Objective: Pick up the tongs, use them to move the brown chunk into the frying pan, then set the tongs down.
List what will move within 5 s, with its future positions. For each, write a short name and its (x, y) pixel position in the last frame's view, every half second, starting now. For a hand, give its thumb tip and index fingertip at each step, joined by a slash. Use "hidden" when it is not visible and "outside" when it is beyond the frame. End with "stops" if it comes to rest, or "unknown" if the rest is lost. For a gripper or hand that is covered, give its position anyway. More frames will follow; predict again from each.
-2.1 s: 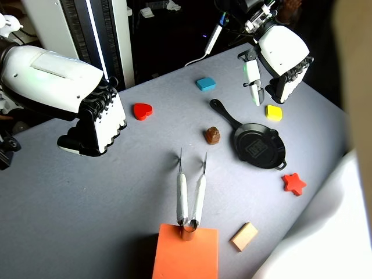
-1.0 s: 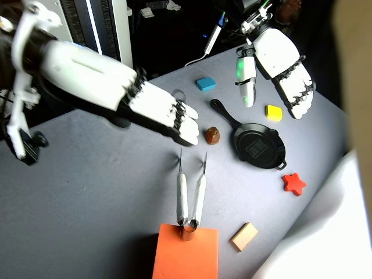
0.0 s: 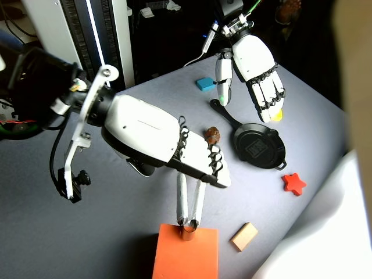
white-handled metal tongs: (191, 196) (191, 196) (191, 196) (191, 196) (191, 196) (191, 196) (191, 196) (189, 196) (186, 190) (180, 172) (168, 157)
orange box: (187, 253) (187, 253) (187, 253) (187, 253) (187, 253) (187, 253) (187, 253) (186, 253) (179, 254) (176, 255) (176, 255)
left robot hand: (148, 171)/(220, 165) (149, 169)/(214, 172) (161, 184)/(224, 192) (164, 195)/(226, 203) (167, 199)/(226, 204) (168, 203)/(227, 206) (167, 204)/(225, 207) (170, 203)/(215, 203) (169, 201)/(205, 198) (165, 187)/(198, 185) (155, 168)/(185, 174)
right robot hand: (224, 105)/(266, 121) (222, 104)/(265, 120) (224, 103)/(269, 118) (222, 103)/(267, 120) (216, 101)/(260, 120) (214, 101)/(257, 121) (217, 102)/(260, 121) (222, 104)/(266, 122) (224, 104)/(268, 122) (234, 102)/(279, 120) (240, 101)/(286, 119)

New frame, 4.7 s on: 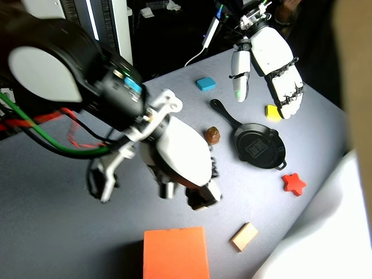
white-handled metal tongs: (177, 163) (162, 154) (169, 129) (181, 121) (188, 121) (187, 129) (188, 135) (187, 138) (185, 140) (183, 142) (186, 139)
left robot hand: (162, 179)/(195, 177) (151, 161)/(179, 172) (159, 132)/(185, 148) (170, 121)/(193, 139) (178, 120)/(198, 138) (178, 126)/(196, 144) (179, 132)/(196, 150) (178, 134)/(194, 152) (177, 136)/(191, 153) (175, 137)/(188, 154) (175, 134)/(183, 150)
right robot hand: (240, 101)/(286, 118) (241, 101)/(285, 119) (242, 101)/(286, 119) (244, 100)/(289, 118) (249, 99)/(297, 117) (251, 98)/(301, 117) (252, 97)/(303, 117) (252, 97)/(303, 117) (251, 98)/(302, 118) stops

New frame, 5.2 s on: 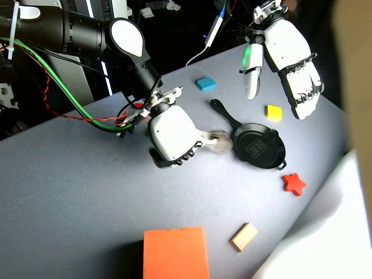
white-handled metal tongs: (188, 137) (185, 131) (202, 135) (220, 140) (237, 145) (236, 146) (234, 144) (228, 146) (227, 145) (228, 143) (214, 141)
brown chunk: (220, 142) (216, 135) (231, 136) (245, 137) (260, 137) (261, 142) (261, 140) (255, 143) (252, 144) stops
left robot hand: (176, 133)/(181, 148) (172, 127)/(177, 142) (191, 132)/(197, 147) (210, 136)/(217, 152) (229, 141)/(237, 157) (226, 142)/(238, 160) (224, 139)/(236, 159) (219, 141)/(232, 160) (218, 140)/(233, 160) (218, 138)/(235, 158) (204, 137)/(224, 158)

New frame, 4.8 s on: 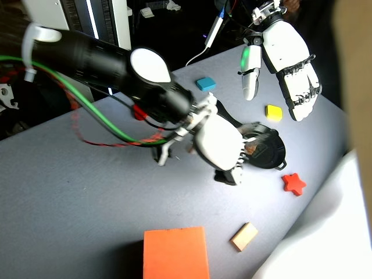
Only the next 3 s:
white-handled metal tongs: (228, 141) (192, 141) (178, 149) (170, 155) (165, 160) (164, 164) (164, 164)
left robot hand: (219, 137)/(236, 158) (181, 138)/(205, 158) (167, 146)/(190, 165) (159, 151)/(185, 172) (149, 156)/(187, 178) (137, 157)/(185, 172) (119, 148)/(162, 157)
right robot hand: (249, 99)/(298, 120) (247, 99)/(297, 120) (234, 101)/(280, 123) (215, 102)/(257, 127) (196, 101)/(234, 128) (188, 99)/(225, 126) (187, 99)/(219, 125)

